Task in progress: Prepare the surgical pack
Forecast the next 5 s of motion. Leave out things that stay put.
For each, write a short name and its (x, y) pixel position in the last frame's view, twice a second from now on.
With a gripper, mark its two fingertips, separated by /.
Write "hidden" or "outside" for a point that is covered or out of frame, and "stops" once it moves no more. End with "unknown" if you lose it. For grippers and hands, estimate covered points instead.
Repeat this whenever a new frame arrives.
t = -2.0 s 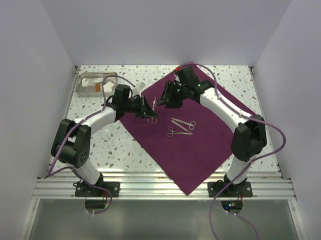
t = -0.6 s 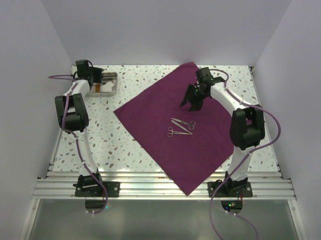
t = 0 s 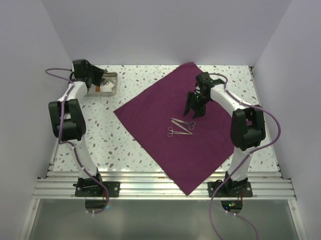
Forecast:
slim steel tweezers: (181, 127) (181, 127) (181, 127) (181, 127) (181, 126) (180, 125) (173, 121) (153, 111) (144, 106) (113, 84) hidden
robot's left gripper: (104, 78)/(107, 71) (124, 100)/(130, 96) (122, 116)/(129, 113) (123, 117)/(130, 114) (124, 119)/(131, 116) (125, 120)/(132, 117) (130, 118)/(137, 115) (153, 122)/(158, 121) (157, 119)/(157, 119) (126, 89)/(126, 89) (112, 76)/(112, 76)
robot's right gripper: (184, 116)/(192, 118) (172, 129)/(180, 126) (173, 130)/(180, 127) (177, 129)/(182, 127) (176, 127)/(181, 125) (179, 124)/(180, 124) (172, 122)/(172, 122) (152, 111)/(152, 111) (151, 110)/(152, 111) (177, 97)/(185, 103) (176, 107)/(184, 112)

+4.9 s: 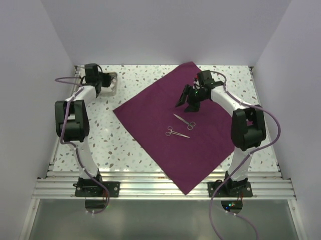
pointed steel scissors: (186, 122) (186, 122) (186, 122) (186, 122) (186, 122) (186, 122) (183, 120) (171, 113) (153, 102) (126, 84) (107, 79)
robot's left gripper: (113, 76)/(113, 76) (109, 82)/(109, 77) (106, 83)/(107, 73) (116, 92)/(124, 86) (121, 108)/(130, 104) (126, 110)/(134, 106) (141, 113)/(149, 109) (161, 119)/(168, 116) (170, 113)/(170, 113) (131, 83)/(131, 83) (107, 71)/(107, 71)
robot's right gripper: (176, 107)/(184, 111) (176, 109)/(184, 113) (179, 107)/(188, 109) (176, 119)/(182, 118) (179, 119)/(185, 117) (181, 120)/(184, 119) (182, 117)/(183, 117) (170, 109)/(171, 109) (165, 102)/(167, 102) (183, 91)/(190, 92) (180, 100)/(187, 102)

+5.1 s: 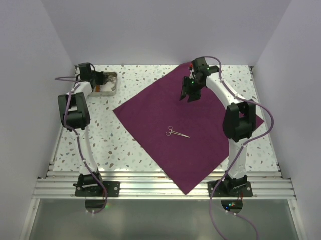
steel ring-handled forceps: (177, 133) (177, 133) (177, 133) (177, 133) (177, 132) (179, 130) (176, 129) (168, 125) (162, 121) (137, 92) (120, 82)
robot's left gripper: (108, 75)/(108, 75) (107, 80)/(107, 71) (105, 78)/(107, 68) (123, 101)/(130, 95) (122, 111)/(130, 106) (124, 112)/(131, 106) (129, 112)/(136, 106) (150, 122)/(156, 116) (163, 117)/(163, 117) (141, 92)/(141, 92) (102, 71)/(102, 71)
robot's right gripper: (180, 100)/(188, 102) (181, 106)/(188, 107) (175, 128)/(181, 126) (177, 135)/(184, 131) (179, 136)/(185, 133) (182, 135)/(183, 134) (180, 135)/(180, 135) (169, 129)/(170, 129) (167, 128)/(168, 128) (178, 117)/(184, 116) (179, 115)/(185, 115)

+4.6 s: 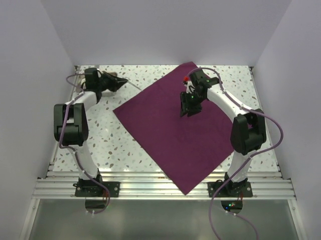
small steel scissors: hidden hidden (101, 80) (101, 80) (101, 80) (103, 80) (109, 82) (127, 95) (159, 118) (172, 134) (172, 134)
slim steel tweezers: hidden hidden (102, 78) (102, 78) (102, 78) (104, 78) (108, 81) (126, 94) (157, 115) (170, 130) (169, 130)
pointed steel scissors: hidden hidden (105, 78) (105, 78) (105, 78) (107, 78) (111, 83) (128, 98) (159, 120) (172, 136) (172, 136)
steel ring-handled forceps: (130, 83) (117, 81) (104, 79) (104, 79) (104, 79) (105, 79) (108, 82) (124, 94) (154, 112) (169, 125) (168, 125)
steel tray with gauze: (97, 84) (97, 84) (97, 84) (97, 84) (97, 84) (99, 83) (104, 83) (124, 93) (160, 111) (177, 125) (177, 125)
robot's left gripper: (127, 80)/(127, 80) (101, 73)/(101, 73) (98, 77)/(98, 77) (96, 85)/(96, 79) (93, 90)/(94, 84) (95, 94)/(96, 90) (96, 92)/(96, 92) (111, 97)/(111, 97) (152, 119)/(153, 119) (162, 125)/(168, 122) (146, 113)/(152, 111)
robot's right gripper: (181, 116)/(187, 116) (179, 115)/(185, 114) (182, 115)/(188, 115) (184, 118)/(190, 118) (184, 121)/(190, 122) (183, 118)/(189, 118) (182, 117)/(188, 117) (184, 117)/(190, 117) (195, 123)/(202, 124) (197, 133)/(206, 135) (185, 139)/(194, 143)

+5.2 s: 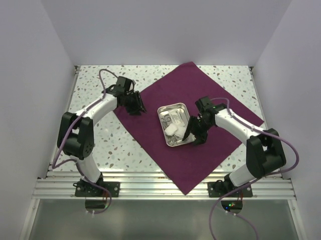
small steel scissors: (172, 134) (172, 134) (170, 134) (174, 130) (178, 125) (179, 130) (177, 131) (177, 131) hidden hidden (177, 131)
slim steel tweezers: (169, 130) (169, 130) (167, 130) (170, 127) (172, 124) (174, 130) (172, 132) stops
pointed steel scissors: (172, 136) (172, 136) (170, 136) (175, 131) (180, 126) (181, 131) (179, 131) (179, 131) hidden hidden (179, 131)
steel ring-handled forceps: (168, 125) (168, 125) (166, 125) (166, 123) (167, 122) (167, 130) (166, 132) stops
steel tray with gauze: (176, 125) (176, 125) (174, 125) (173, 120) (173, 115) (174, 121) (172, 122) stops
purple cloth: (189, 125) (189, 125) (185, 125) (180, 125) (175, 125) (174, 125) stops
robot's left gripper: (142, 114)/(147, 112) (134, 122)/(136, 120) (122, 121)/(123, 120) (113, 122)/(115, 120) (108, 121)/(110, 119) (108, 121)/(110, 119) (108, 123)/(110, 119) (106, 120)/(111, 116) (119, 118)/(124, 114) (121, 123)/(126, 119) (119, 135)/(124, 131)
robot's right gripper: (183, 140)/(192, 145) (185, 141)/(193, 147) (184, 143)/(190, 147) (183, 131)/(185, 132) (194, 121)/(196, 121) (195, 117)/(196, 117) (191, 117)/(193, 116) (188, 118)/(195, 116) (197, 115)/(206, 116) (178, 167)/(186, 161) (171, 190)/(176, 181)

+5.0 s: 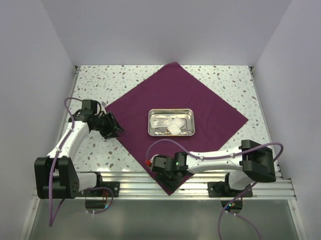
purple cloth: (172, 125) (172, 125) (172, 125) (172, 118) (172, 113) (172, 109) stops
robot's left gripper: (119, 135)/(124, 131) (119, 137)/(124, 133) (119, 137)/(124, 133) (115, 129)/(121, 124) (106, 120)/(113, 115) (104, 122)/(111, 116) (103, 123)/(109, 117) (100, 123)/(107, 117) (95, 119)/(101, 113) (96, 120)/(102, 115) (101, 116)/(103, 114)
robot's right gripper: (171, 190)/(176, 181) (166, 197)/(170, 190) (170, 190)/(170, 189) (168, 146)/(169, 146) (166, 109)/(167, 109) (169, 94)/(169, 94) (170, 99)/(170, 99) (170, 104)/(170, 104) stops

